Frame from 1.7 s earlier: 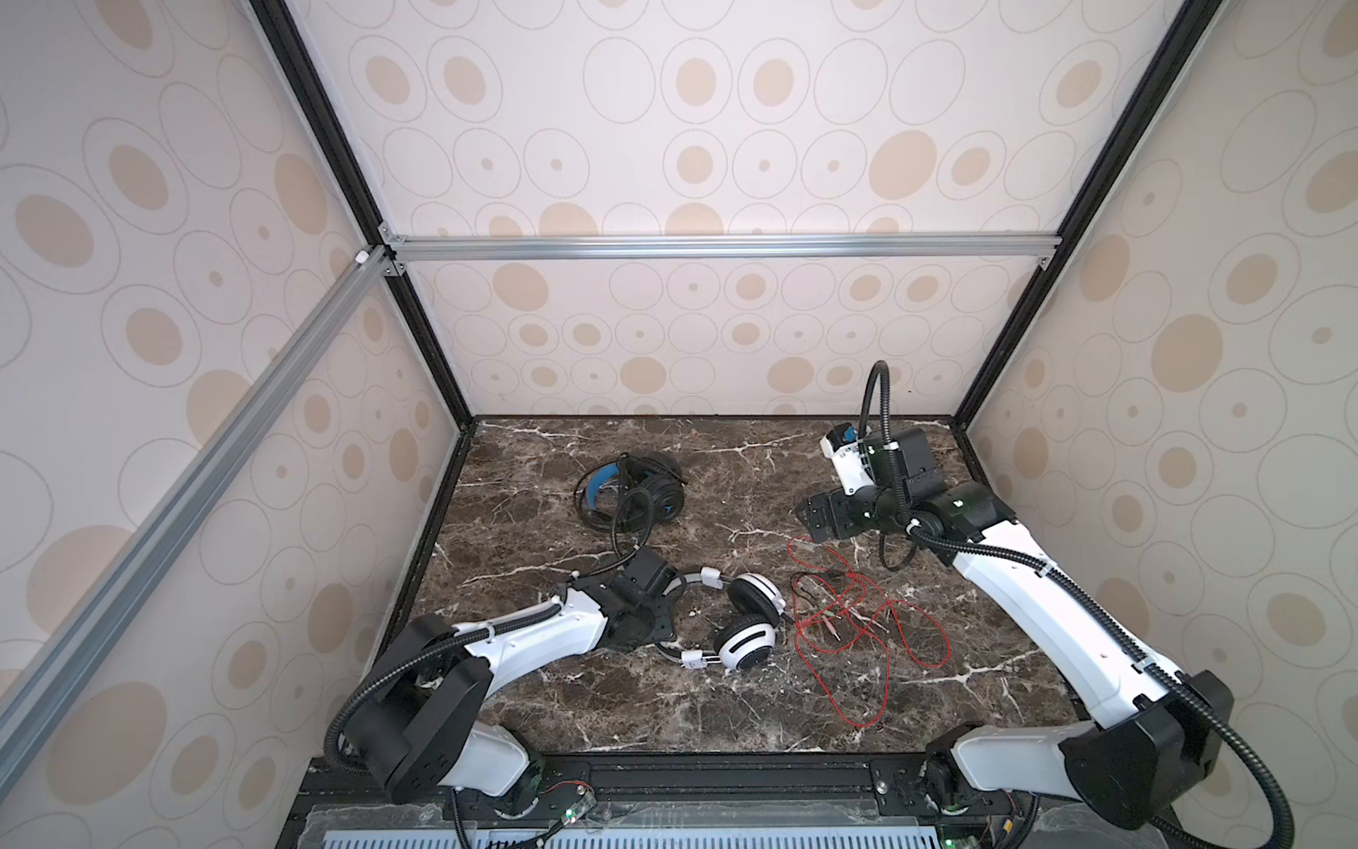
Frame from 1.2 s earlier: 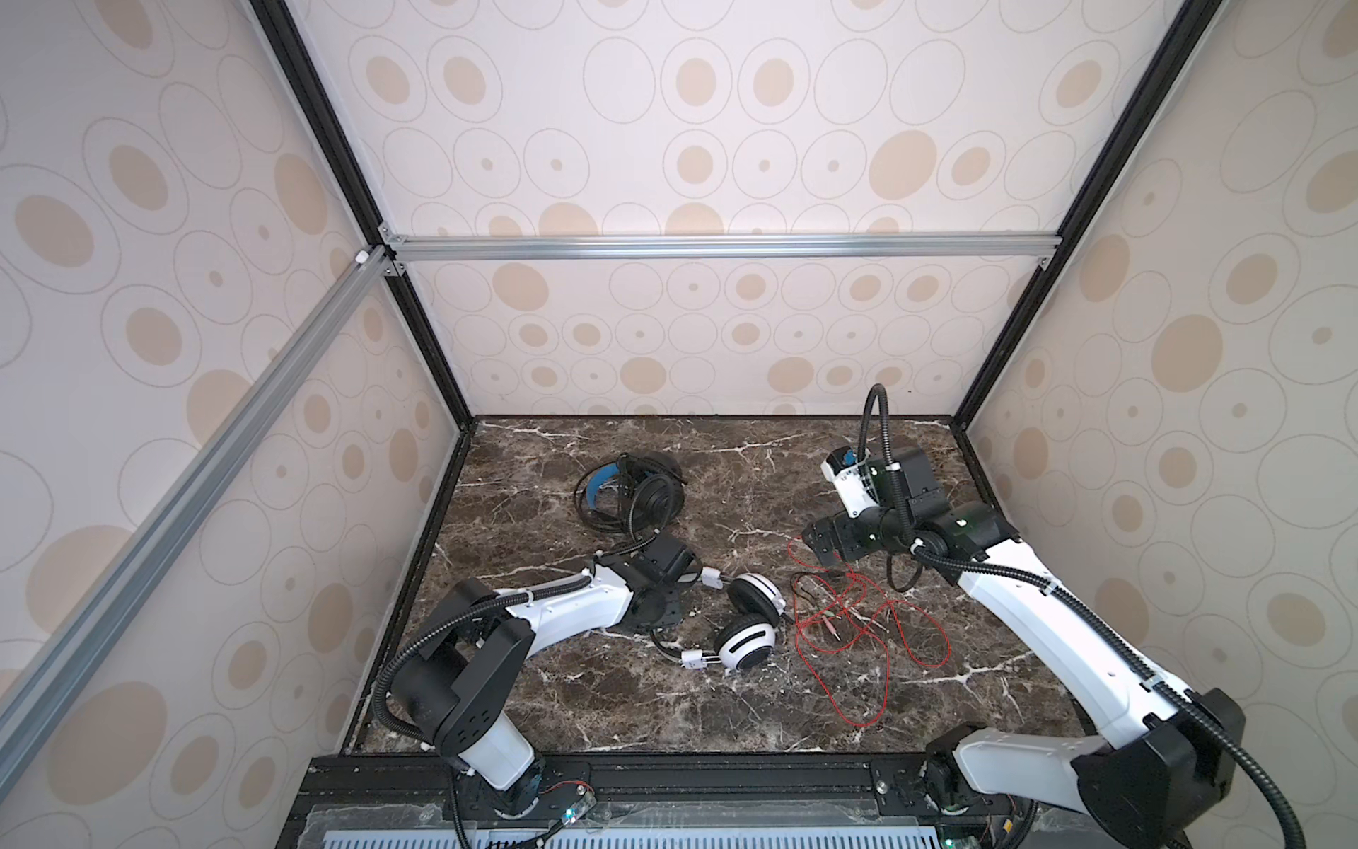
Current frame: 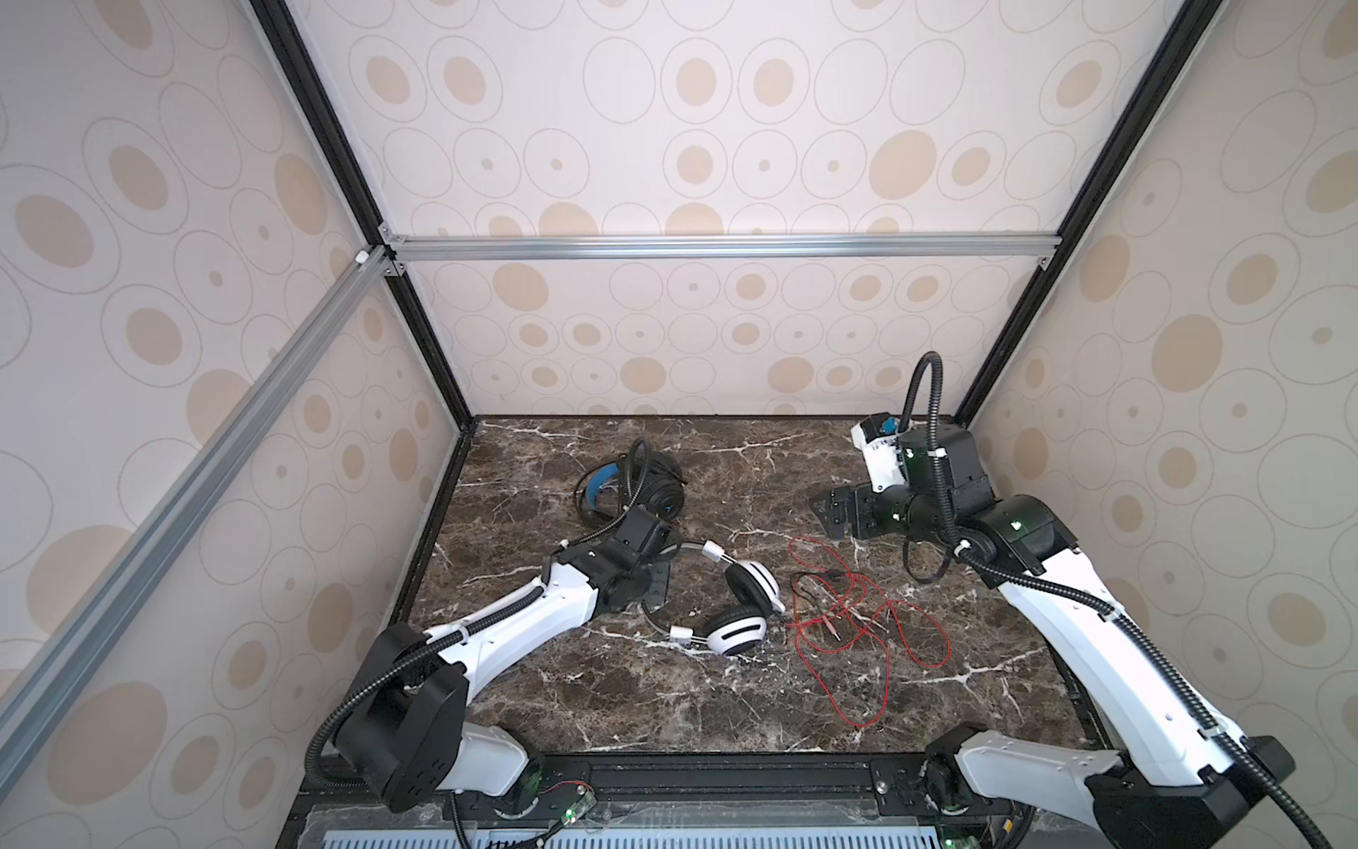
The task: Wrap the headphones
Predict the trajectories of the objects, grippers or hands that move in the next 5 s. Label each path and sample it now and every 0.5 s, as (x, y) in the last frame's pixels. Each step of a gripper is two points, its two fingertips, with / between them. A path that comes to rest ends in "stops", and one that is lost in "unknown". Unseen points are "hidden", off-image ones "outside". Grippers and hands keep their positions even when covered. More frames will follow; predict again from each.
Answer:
white headphones: (719, 603) (706, 543) (695, 482) (692, 439) (691, 418) (688, 404) (678, 392) (670, 399) (663, 409) (669, 439) (692, 502)
left gripper: (647, 594)/(656, 586) (634, 529)/(640, 521) (617, 468)/(622, 460) (603, 430)/(607, 420) (593, 410)/(597, 400) (585, 401)/(589, 390) (576, 395)/(580, 384) (573, 403)/(577, 393) (573, 413)/(577, 404) (582, 438)/(586, 429) (604, 489)/(609, 479)
right gripper: (811, 501)/(819, 533) (787, 506)/(803, 538) (771, 515)/(798, 545) (768, 515)/(800, 544) (764, 508)/(793, 537) (761, 513)/(787, 540) (767, 523)/(796, 552) (774, 532)/(805, 565) (778, 541)/(811, 579) (778, 538)/(808, 573) (772, 519)/(793, 541)

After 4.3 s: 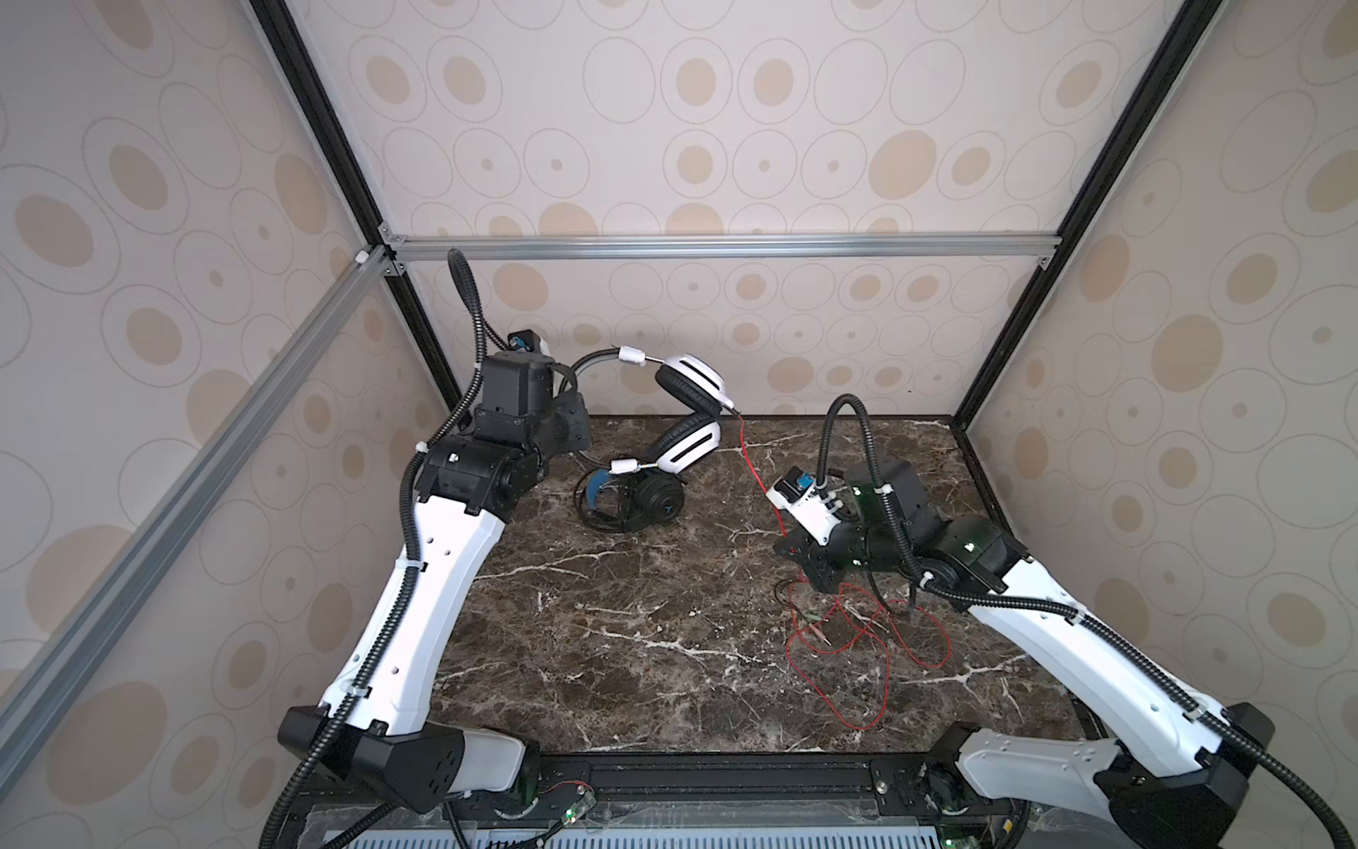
white headphones: (660, 414) (683, 477) (706, 539) (725, 568) (741, 573) (748, 547) (749, 528) (749, 521) (752, 506) (744, 468) (733, 425)
red headphone cable: (853, 618) (849, 622) (846, 626) (845, 628) (841, 628) (838, 626) (836, 623) (838, 622) (842, 618) (834, 609) (825, 599)
left gripper: (573, 418)/(577, 410) (595, 469)/(600, 459) (617, 519)/(623, 509) (635, 536)/(641, 525) (653, 524)/(658, 511) (670, 498)/(673, 486) (669, 477)/(671, 465) (668, 468)/(671, 455) (668, 455)/(671, 442) (658, 442)/(660, 431) (644, 430)/(647, 420)
right gripper: (781, 545)/(815, 586) (775, 527)/(799, 554) (769, 508)/(783, 522) (766, 501)/(775, 509) (768, 492)/(774, 500) (781, 503)/(786, 512) (798, 540)/(803, 548) (798, 566)/(803, 574) (791, 555)/(795, 564) (783, 560)/(788, 568) (774, 570)/(780, 578)

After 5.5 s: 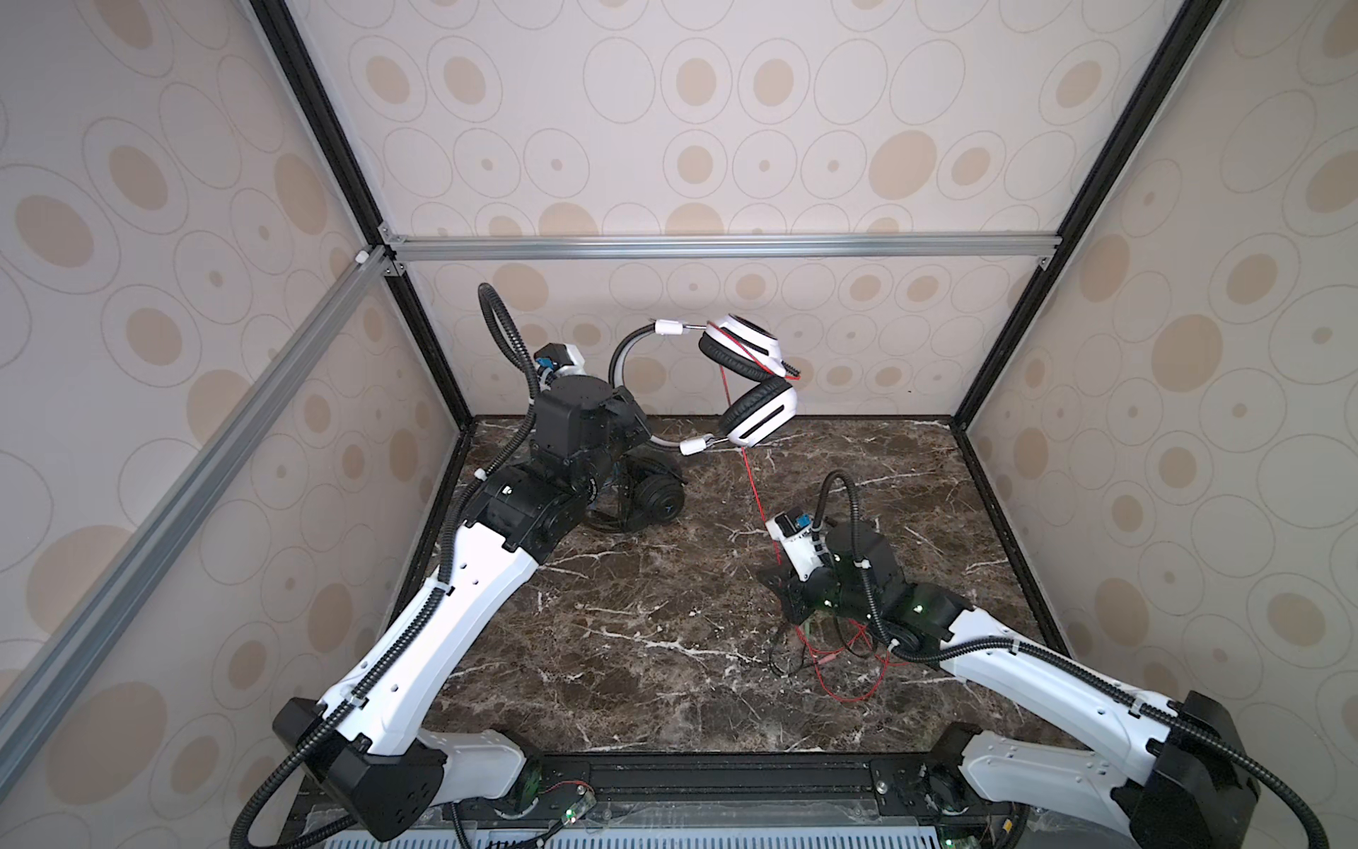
white headphones: (721, 382) (718, 428) (717, 502) (728, 559) (749, 569) (770, 552) (798, 520) (828, 462) (836, 443) (828, 386) (785, 340)
red headphone cable: (815, 588) (813, 604) (825, 626) (824, 621) (823, 611) (826, 604) (826, 590) (829, 562) (830, 553) (825, 535) (813, 522)
left gripper: (630, 418)/(634, 410) (650, 450)/(656, 441) (665, 495)/(672, 487) (665, 529)/(673, 521) (671, 528)/(679, 517) (680, 506)/(687, 492) (698, 460)/(701, 445) (721, 397)/(723, 384) (727, 379)/(729, 366) (707, 357)/(709, 342) (673, 367)/(673, 354)
right gripper: (766, 579)/(772, 588) (757, 583)/(763, 591) (769, 575)/(777, 584) (791, 556)/(799, 564) (806, 535)/(814, 544) (817, 518)/(822, 527) (826, 516)/(830, 525) (816, 520)/(820, 528) (780, 513)/(785, 522) (755, 520)/(760, 529) (762, 548)/(766, 556)

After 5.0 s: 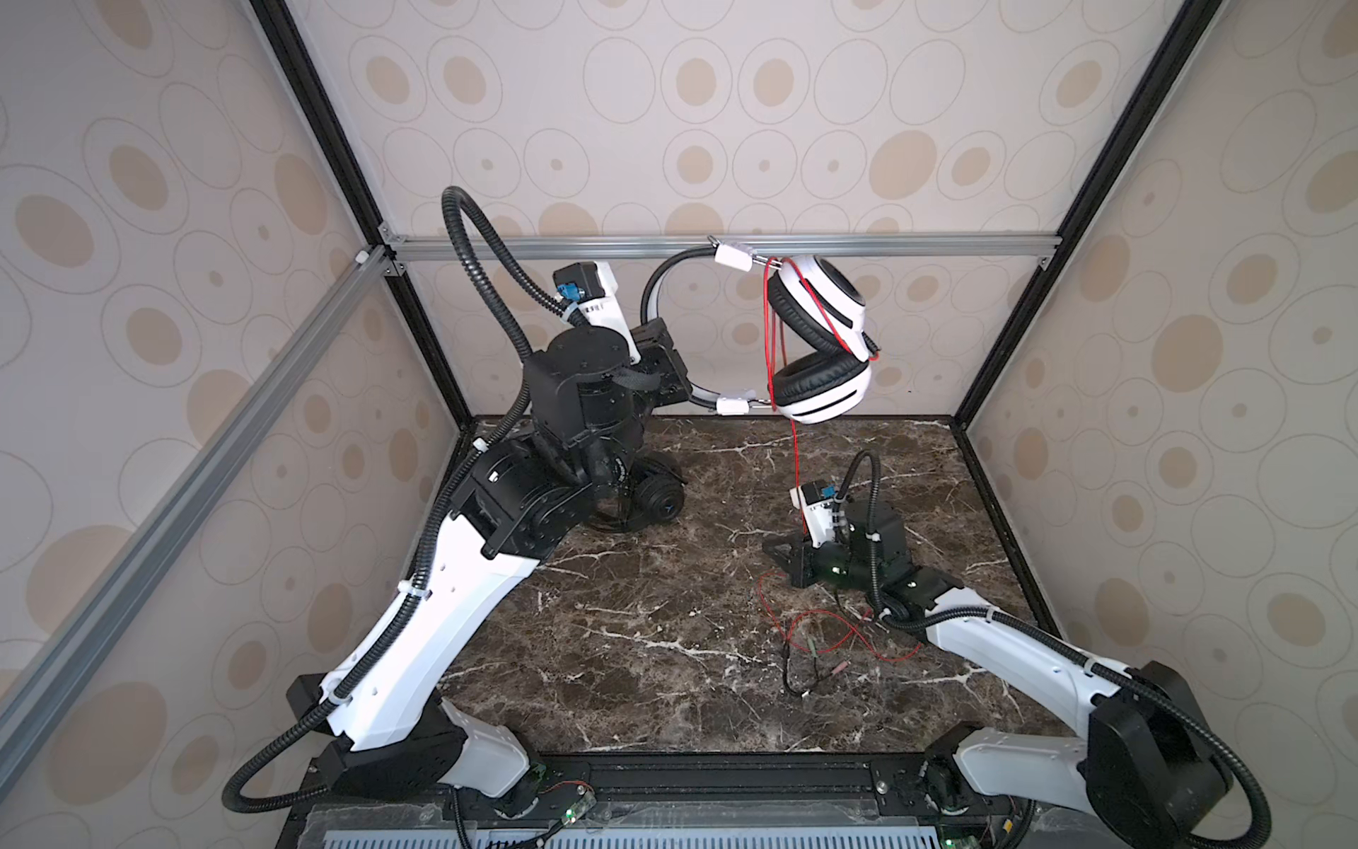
white headphones: (785, 340) (760, 340) (716, 391) (700, 475) (713, 533) (741, 557) (771, 547) (800, 503) (821, 465) (825, 446) (804, 403)
red headphone cable: (813, 522) (783, 492) (769, 532) (798, 599) (800, 592) (807, 592) (813, 583) (820, 562) (828, 539) (829, 526) (816, 496)
left gripper: (673, 367)/(673, 354) (671, 371)/(673, 361) (652, 408)/(657, 399) (662, 471)/(668, 463) (658, 507)/(666, 499) (667, 514)/(675, 503) (680, 493)/(686, 480) (703, 439)/(706, 426) (730, 391)/(732, 378) (732, 371)/(734, 358) (706, 365)/(708, 352)
right gripper: (762, 548)/(766, 556) (757, 605)/(764, 613) (755, 600)/(762, 609) (774, 586)/(783, 594) (804, 518)/(813, 526) (819, 495)/(827, 503) (824, 490)/(830, 498) (834, 490)/(839, 498) (847, 499)/(851, 507) (820, 516)/(824, 525) (792, 538)/(797, 546)

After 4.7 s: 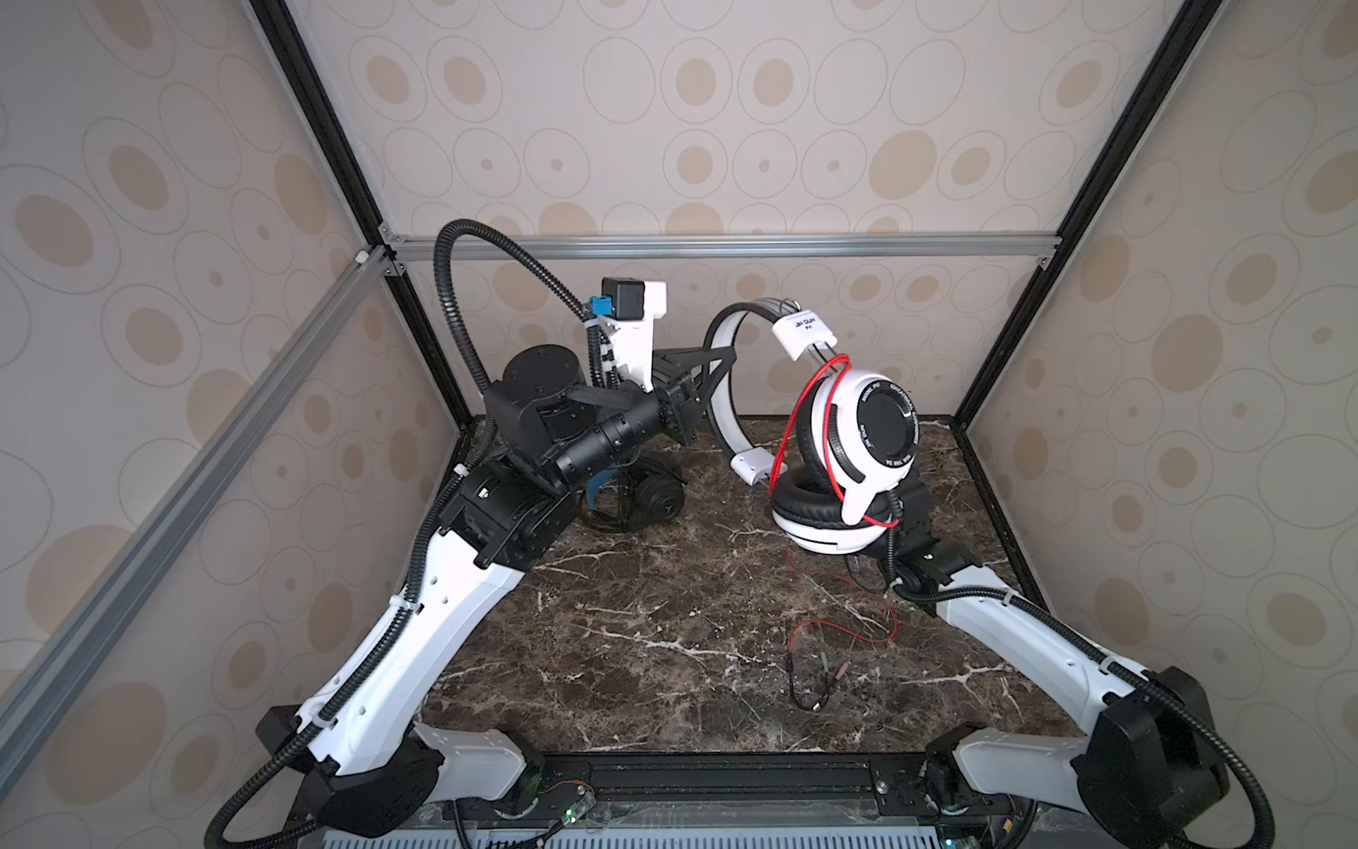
white headphones: (825, 437) (790, 381) (760, 342) (738, 396) (719, 459) (732, 513) (762, 545) (781, 535) (808, 507) (843, 455) (856, 412)
red headphone cable: (830, 520) (806, 480) (785, 451) (776, 503) (784, 564) (801, 590) (810, 593) (813, 580) (816, 557) (825, 512) (825, 478)
left gripper: (732, 363)/(734, 350) (688, 367)/(690, 354) (657, 375)/(660, 363) (661, 416)/(667, 406) (661, 458)/(668, 449) (668, 494)/(675, 485) (686, 514)/(693, 502) (698, 491)/(703, 478) (718, 447)/(722, 434) (747, 385)/(750, 370) (753, 351)/(755, 337)
right gripper: (806, 522)/(811, 531) (783, 548)/(789, 556) (763, 573)/(770, 582) (765, 595)/(773, 603) (774, 590)/(782, 598) (792, 538)/(801, 547) (816, 509)/(823, 518) (825, 491)/(830, 499) (835, 485)/(839, 493) (840, 492)/(844, 501) (809, 496)/(813, 504)

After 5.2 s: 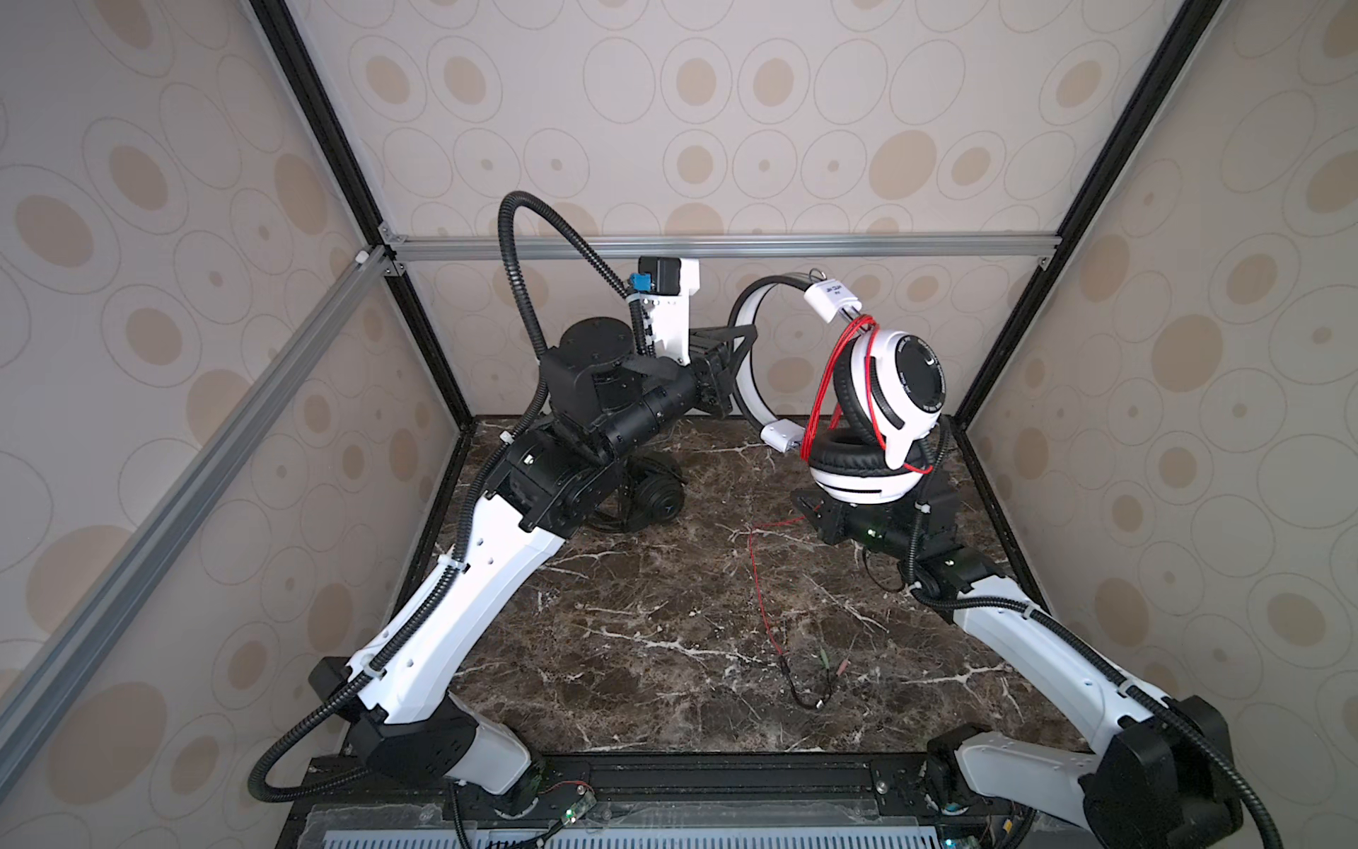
white headphones: (857, 397) (829, 361) (795, 340) (764, 353) (727, 401) (713, 471) (700, 541) (717, 563) (716, 559) (731, 569) (749, 552)
red headphone cable: (823, 467) (811, 444) (795, 435) (771, 450) (744, 487) (738, 531) (731, 576) (743, 589) (741, 588) (756, 584) (768, 568)
left gripper: (751, 342)/(753, 329) (713, 343)/(715, 329) (688, 362)/(690, 350) (674, 379)/(677, 369) (656, 417)/(661, 408) (651, 466)/(657, 458) (646, 516)/(654, 507) (654, 528)/(663, 517) (652, 519)/(660, 509) (662, 518)/(670, 506) (671, 491)/(679, 476)
right gripper: (791, 497)/(796, 505) (789, 510)/(793, 519) (781, 544)/(785, 553) (765, 562)/(770, 570) (752, 567)/(758, 576) (754, 568)/(761, 576) (755, 569)/(764, 577) (776, 560)/(784, 568) (781, 553)/(789, 561) (795, 536)/(803, 545) (798, 528)/(805, 536)

